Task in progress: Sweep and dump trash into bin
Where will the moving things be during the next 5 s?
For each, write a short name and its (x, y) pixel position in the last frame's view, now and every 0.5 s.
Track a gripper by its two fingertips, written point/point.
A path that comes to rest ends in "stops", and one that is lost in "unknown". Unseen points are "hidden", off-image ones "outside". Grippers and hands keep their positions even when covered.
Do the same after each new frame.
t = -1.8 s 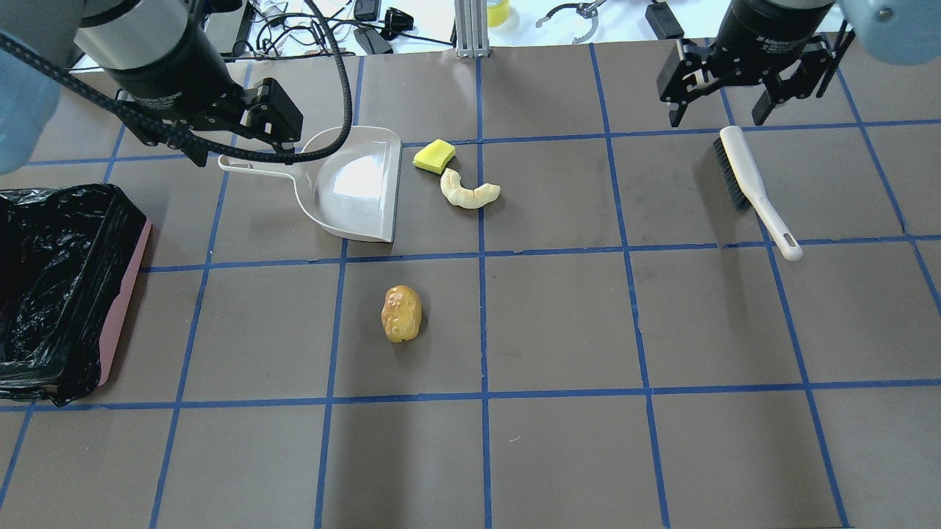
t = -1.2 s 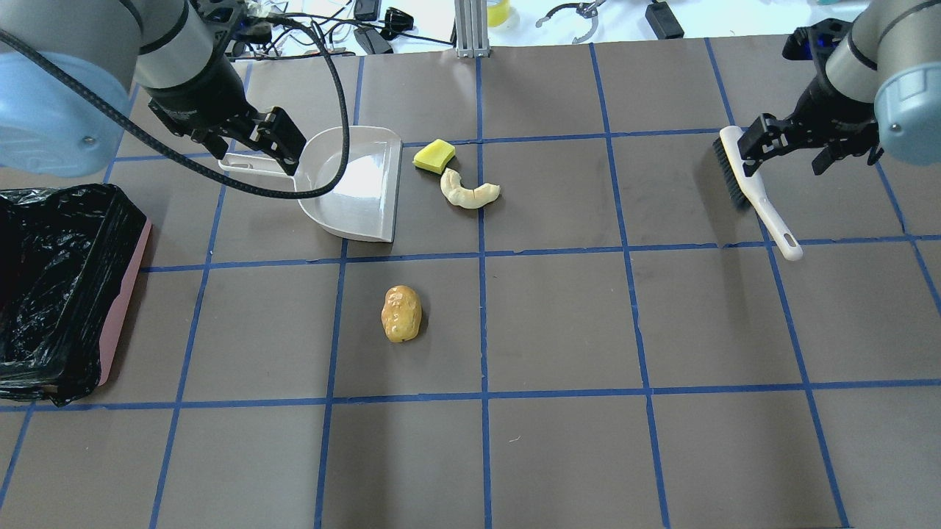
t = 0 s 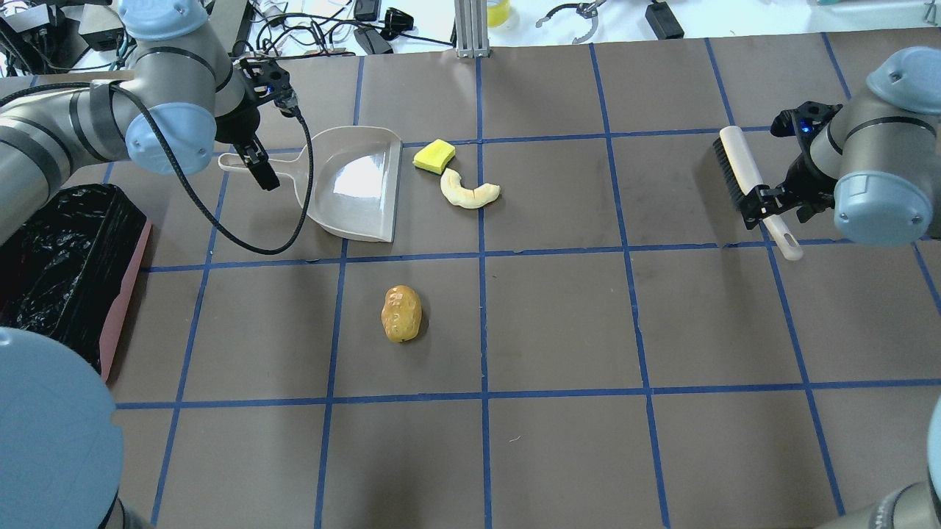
white hand brush with black bristles: (751, 187) (751, 187) (752, 187) (757, 185) (722, 161) (641, 153) (558, 170) (506, 178) (467, 182) (422, 193) (383, 199)
pale curved pastry piece: (468, 193) (468, 193) (468, 193) (468, 193) (468, 193) (468, 193) (468, 193) (454, 193) (423, 192) (388, 186) hidden
robot's left gripper: (252, 149)/(273, 188) (263, 148)/(263, 189) (265, 159)/(262, 193) (263, 168)/(262, 183) stops
robot's right gripper: (748, 224)/(798, 218) (756, 230)/(797, 226) (762, 233)/(790, 231) (767, 234)/(783, 234) (746, 209)/(762, 208) (641, 200)/(657, 201) (542, 219)/(557, 220) (503, 227)/(517, 228) (459, 231)/(473, 233) (408, 244)/(423, 247) (362, 248)/(377, 252)

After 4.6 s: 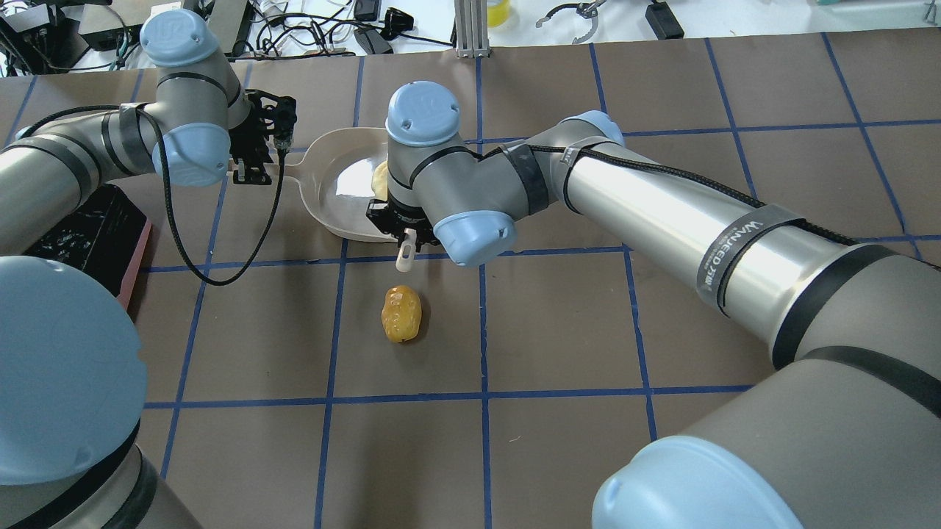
beige dustpan: (341, 181) (341, 181) (336, 180) (316, 195) (301, 266) (305, 309) (312, 324) (313, 318) (326, 312) stops
white hand brush with black bristles: (416, 194) (378, 199) (392, 187) (446, 216) (484, 309) (464, 336) (424, 336) (397, 337) (357, 342) (363, 339) (404, 311)
yellow sponge piece: hidden hidden hidden (351, 168) (341, 233) (345, 274) (351, 288) (350, 281) (334, 272) (334, 269) hidden
pale curved pastry piece: (384, 185) hidden (344, 181) (322, 197) (308, 266) (313, 307) (319, 321) (318, 315) (310, 303) hidden (312, 305)
golden brown potato: (401, 313) (401, 313) (401, 313) (401, 313) (401, 313) (401, 313) (400, 313) hidden (351, 287) (351, 284) hidden
robot's left gripper: (268, 169)/(267, 185) (268, 169)/(267, 184) (265, 166)/(263, 181) (237, 174)/(234, 190) (214, 242)/(209, 260) (219, 291)/(213, 310) (228, 304)/(223, 323) (228, 300)/(224, 319) (242, 292)/(238, 310) stops
robot's right gripper: (402, 244)/(417, 247) (356, 249)/(371, 253) (371, 240)/(386, 244) (431, 262)/(448, 267) (473, 353)/(491, 357) (448, 393)/(465, 397) (401, 389)/(418, 393) (381, 388)/(397, 391) (333, 394)/(350, 399) (339, 392)/(356, 396) (385, 365)/(402, 367)

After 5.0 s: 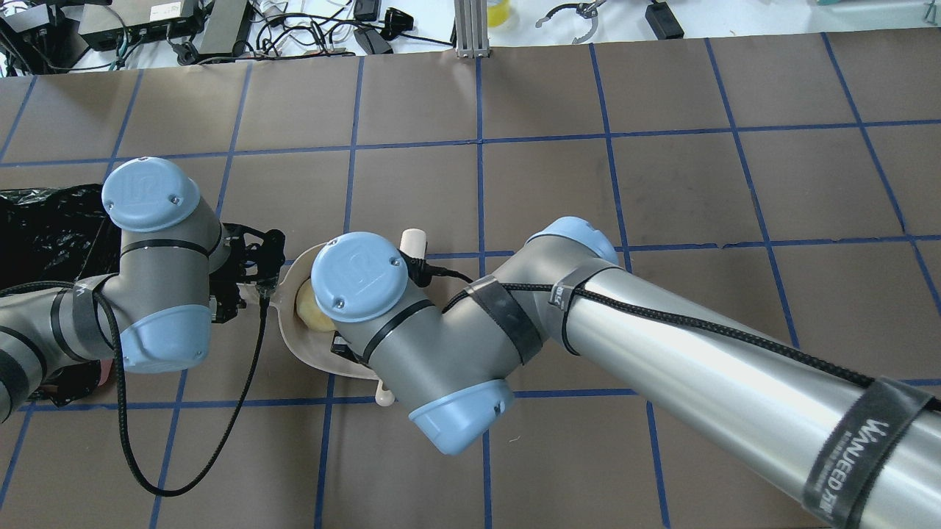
beige dustpan: (329, 309) (329, 273) (321, 239) (203, 226) (86, 214) (21, 250) hidden hidden hidden (38, 66) (158, 79)
white hand brush with black bristles: (400, 313) (495, 249) (589, 188) (666, 178) (744, 169) (755, 174) (753, 177) (751, 180) (749, 186) stops
yellow sponge piece: hidden hidden (313, 206) (198, 194) (84, 181) hidden hidden (40, 259) (43, 254) (47, 245) (47, 245)
pale curved pastry piece: (312, 306) (314, 277) (309, 249) (196, 243) (82, 236) hidden hidden (22, 294) stops
golden brown potato: hidden hidden (344, 212) (227, 203) (110, 193) hidden (2, 276) (30, 302) (50, 325) stops
robot's left gripper: (245, 288)/(241, 307) (249, 283)/(247, 302) (235, 240)/(237, 259) (143, 189)/(147, 208) outside outside outside outside outside outside (46, 17)/(38, 39)
robot's right gripper: (383, 366)/(401, 368) (449, 317)/(466, 319) (592, 237)/(610, 238) (715, 206)/(731, 207) (758, 210)/(774, 211) (762, 221)/(778, 221) (761, 223)/(776, 223) (759, 226)/(774, 226) (755, 228)/(776, 228) (751, 223)/(787, 223) (756, 191)/(810, 193)

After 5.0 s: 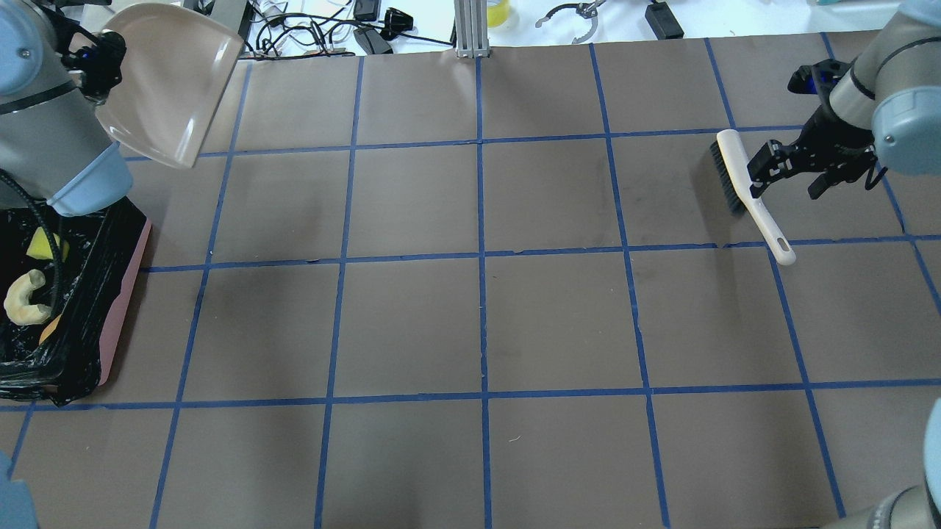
beige dustpan: (154, 78) (249, 107) (309, 149) (338, 175) (340, 181) stops
robot's left gripper: (41, 14)/(33, 37) (155, 71)/(151, 92) (249, 131)/(246, 148) (266, 161)/(263, 177) (266, 168)/(263, 183) (265, 172)/(262, 187) (265, 146)/(260, 186) (245, 117)/(256, 167) (225, 157)/(264, 199) (202, 199)/(274, 201) (206, 206)/(283, 195)
robot's right gripper: (755, 193)/(809, 195) (735, 153)/(798, 153) (694, 157)/(764, 153) (664, 163)/(741, 157) (652, 168)/(728, 163) (649, 169)/(724, 164) (650, 166)/(725, 161) (663, 151)/(745, 144) (671, 139)/(755, 131) (670, 124)/(752, 115) (668, 126)/(751, 117)

